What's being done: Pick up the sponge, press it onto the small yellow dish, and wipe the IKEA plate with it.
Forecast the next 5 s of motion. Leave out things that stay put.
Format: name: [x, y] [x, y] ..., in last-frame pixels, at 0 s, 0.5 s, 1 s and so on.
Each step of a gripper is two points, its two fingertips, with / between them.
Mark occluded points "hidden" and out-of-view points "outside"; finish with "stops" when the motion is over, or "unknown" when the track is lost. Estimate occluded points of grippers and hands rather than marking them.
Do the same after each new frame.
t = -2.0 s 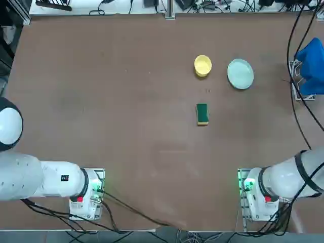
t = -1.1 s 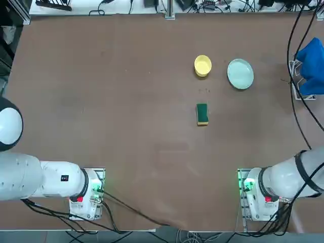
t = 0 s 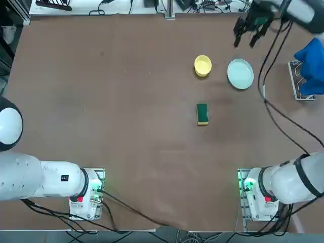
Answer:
right gripper: [236, 47]/[252, 47] [215, 69]/[229, 70] [203, 84]/[217, 85] [198, 97]/[211, 98] [196, 105]/[209, 106] [196, 108]/[209, 109] [196, 112]/[209, 112] [196, 115]/[208, 115] [196, 117]/[208, 117] stops

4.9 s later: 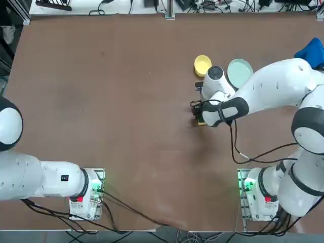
green and yellow sponge: [202, 114] [202, 113] [201, 111] [201, 104] [204, 89] [207, 76] [210, 63] [208, 60] [208, 61] [206, 65] [205, 66]
right gripper: [197, 118]/[207, 118] [198, 118]/[205, 118] [199, 116]/[204, 116] [200, 108]/[204, 108] [202, 92]/[207, 92] [205, 79]/[210, 79] [208, 66]/[212, 66] [206, 62]/[211, 63] [206, 64]/[210, 64] [204, 68]/[209, 68] [204, 69]/[208, 69]

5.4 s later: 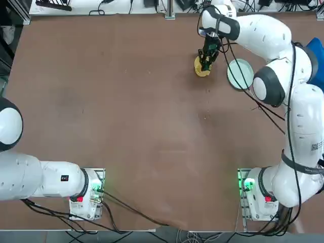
green and yellow sponge: [205, 67] [204, 68] [204, 68] [204, 68] [204, 68] [204, 68] [204, 68] [204, 68] [204, 67] [203, 64] [209, 48]
right gripper: [203, 69]/[208, 70] [203, 70]/[207, 70] [202, 70]/[207, 70] [202, 70]/[207, 70] [202, 70]/[207, 70] [202, 70]/[207, 70] [202, 70]/[206, 70] [202, 70]/[206, 70] [202, 69]/[206, 70] [201, 66]/[206, 66] [207, 50]/[211, 51]

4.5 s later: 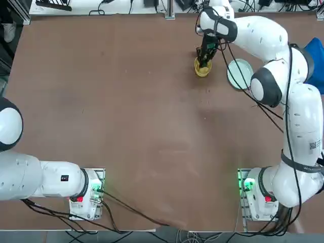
green and yellow sponge: [203, 64] [209, 48] [220, 43] [228, 56] [234, 69] [239, 74] [242, 77] [245, 78] [246, 78] [246, 74] [246, 71]
right gripper: [201, 66]/[206, 66] [207, 50]/[211, 51] [218, 45]/[223, 46] [226, 59]/[230, 59] [232, 73]/[236, 73] [237, 78]/[242, 78] [240, 80]/[245, 81] [243, 82]/[248, 82] [244, 81]/[249, 82] [244, 78]/[249, 78] [244, 74]/[248, 75]

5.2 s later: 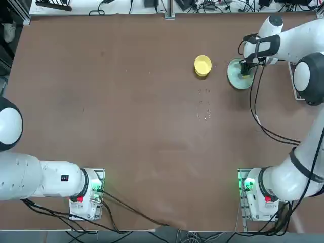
green and yellow sponge: [245, 70] [236, 69] [231, 69] [231, 71] [231, 74] [235, 78] [240, 80] [245, 79] [246, 75] [242, 70] [239, 73]
right gripper: [242, 73]/[247, 74] [234, 73]/[238, 73] [229, 73]/[234, 73] [229, 74]/[233, 75] [229, 78]/[234, 78] [233, 82]/[237, 82] [238, 83]/[243, 84] [243, 82]/[248, 83] [244, 77]/[248, 78] [240, 74]/[245, 74] [237, 76]/[241, 77]

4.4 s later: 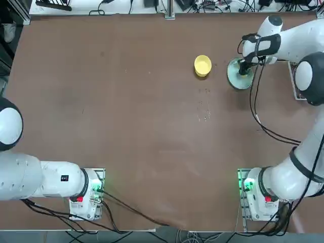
green and yellow sponge: [243, 69] [240, 72] [236, 75] [234, 77] [242, 78] [244, 73] [244, 66] [245, 61] [245, 61] [245, 60] [242, 60]
right gripper: [241, 73]/[246, 73] [237, 75]/[242, 76] [234, 78]/[239, 79] [232, 80]/[237, 81] [240, 81]/[245, 82] [242, 76]/[247, 77] [242, 69]/[247, 70] [243, 65]/[247, 66] [243, 65]/[247, 65] [243, 65]/[247, 65] [240, 64]/[245, 65]

